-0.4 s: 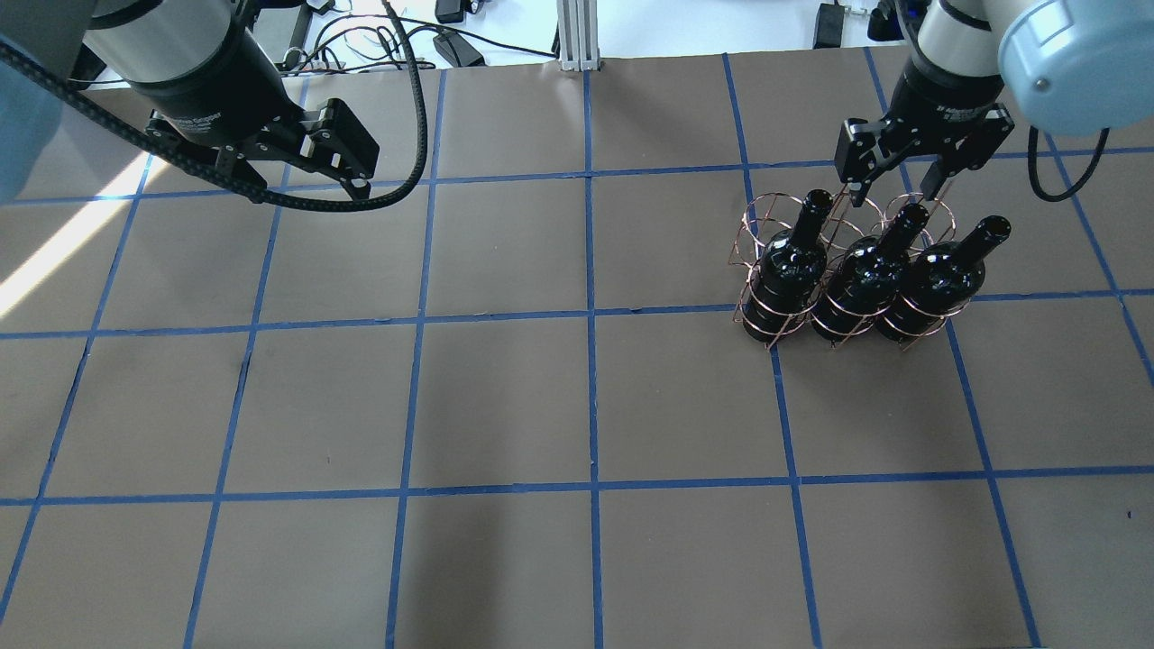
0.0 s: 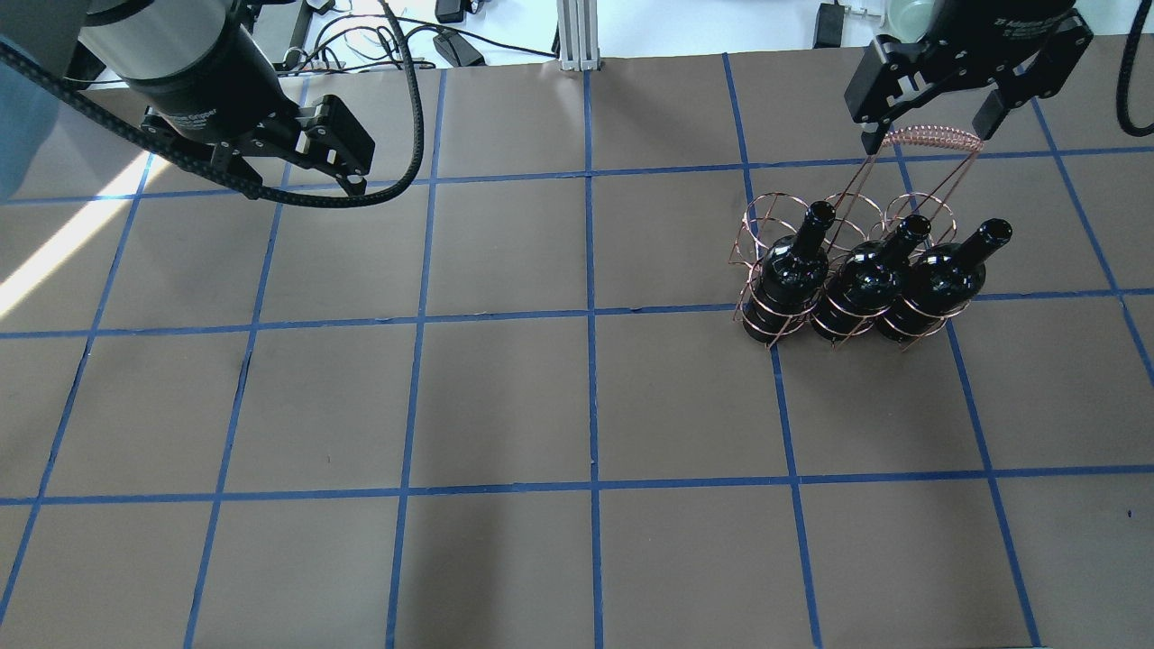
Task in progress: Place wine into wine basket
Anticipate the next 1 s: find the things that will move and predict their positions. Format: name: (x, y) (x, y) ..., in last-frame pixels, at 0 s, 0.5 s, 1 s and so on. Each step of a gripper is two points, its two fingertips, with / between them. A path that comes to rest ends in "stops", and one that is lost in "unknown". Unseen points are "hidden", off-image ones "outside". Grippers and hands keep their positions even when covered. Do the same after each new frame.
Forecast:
robot's right gripper: (875, 144)/(982, 131) (877, 132)/(991, 117) (846, 157)/(958, 139)

